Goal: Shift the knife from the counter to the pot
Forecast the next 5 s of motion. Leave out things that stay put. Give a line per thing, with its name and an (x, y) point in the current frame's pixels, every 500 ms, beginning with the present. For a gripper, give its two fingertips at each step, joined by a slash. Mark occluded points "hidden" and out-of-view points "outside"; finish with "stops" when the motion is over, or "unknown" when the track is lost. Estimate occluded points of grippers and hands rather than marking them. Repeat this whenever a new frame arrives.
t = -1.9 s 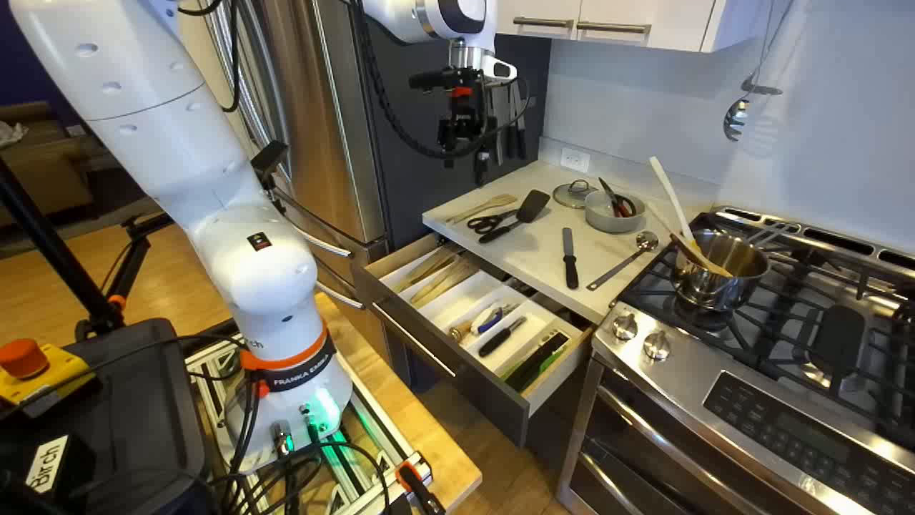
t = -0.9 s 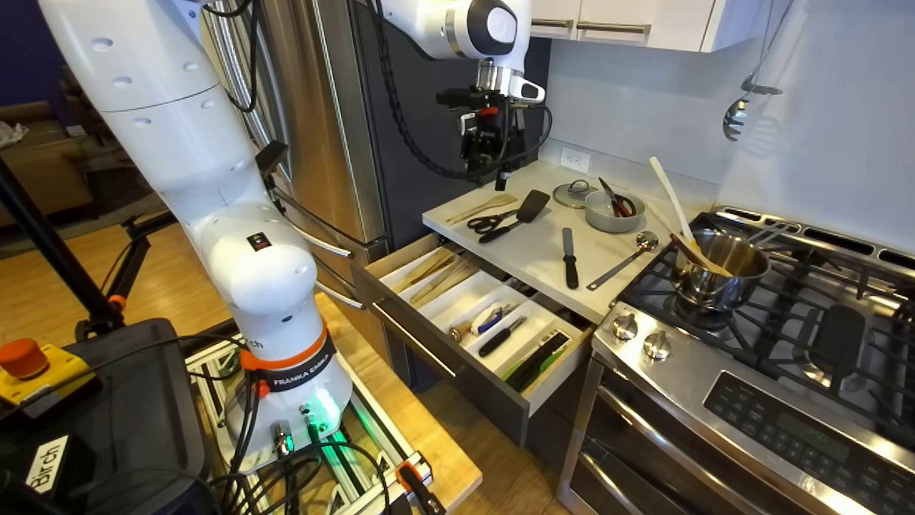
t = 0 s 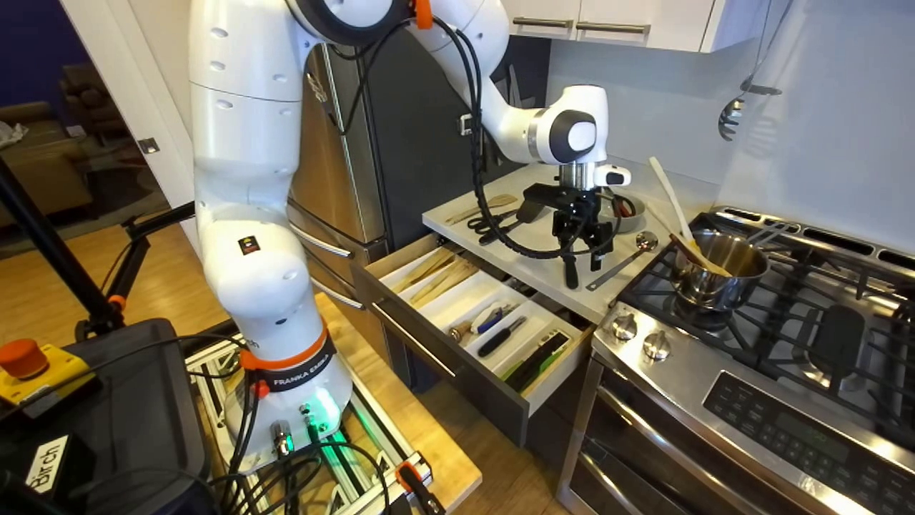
gripper: (597, 269)/(568, 258) (610, 260)/(579, 251) (622, 245)/(587, 237) (586, 243)/(554, 232) (572, 260)/(541, 247) (601, 271)/(567, 261) (609, 263)/(574, 259) (590, 247)/(557, 248) (579, 258)/(550, 258) (575, 269)/(556, 267) (575, 269)/(565, 268)

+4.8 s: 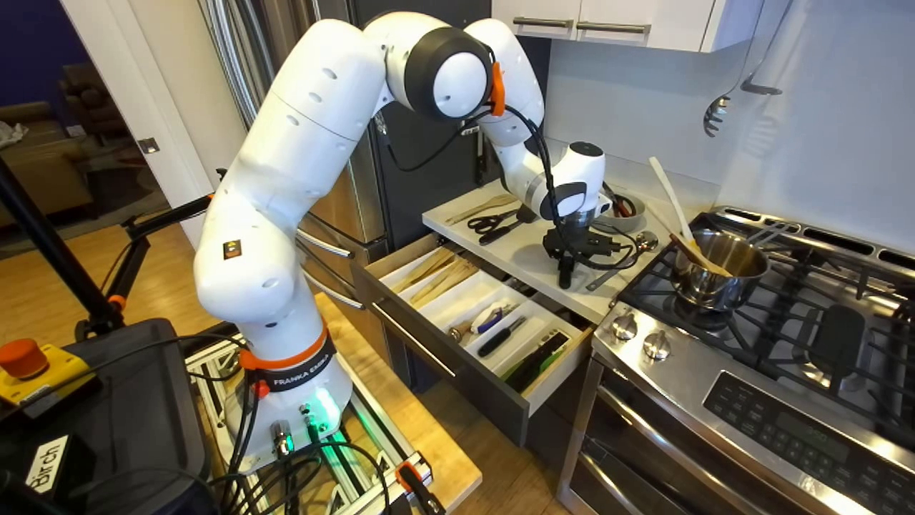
black-handled knife: (566, 259) (555, 247) (539, 250) (550, 260) (584, 256) (621, 265) (669, 257) (704, 210) (738, 163) (821, 137) (867, 132)
gripper: (572, 270)/(562, 268) (573, 260)/(562, 260) (546, 244)/(536, 246) (531, 276)/(521, 274) (563, 295)/(554, 291) (594, 303)/(586, 297) (650, 306)/(642, 299) (706, 239)/(691, 238) (733, 226)/(715, 223) (802, 221)/(781, 215) (840, 187)/(818, 180)

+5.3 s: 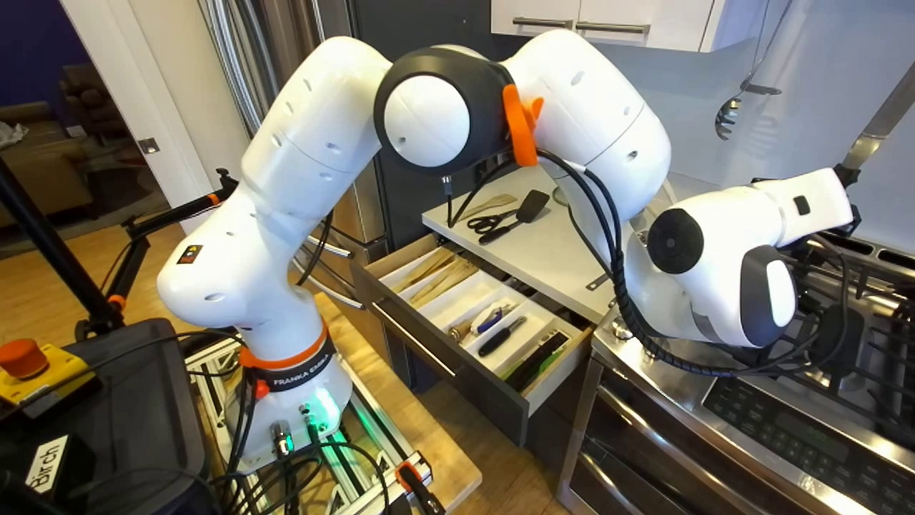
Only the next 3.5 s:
black-handled knife: (879, 132) (862, 137) (835, 163) (807, 191) (787, 213) (775, 228) hidden hidden
gripper: (839, 199)/(818, 192) (820, 199)/(802, 191) (780, 199)/(767, 191) (762, 232)/(752, 222) (749, 252)/(739, 242) (744, 263)/(723, 244) (767, 258)/(733, 228) (867, 192)/(815, 163)

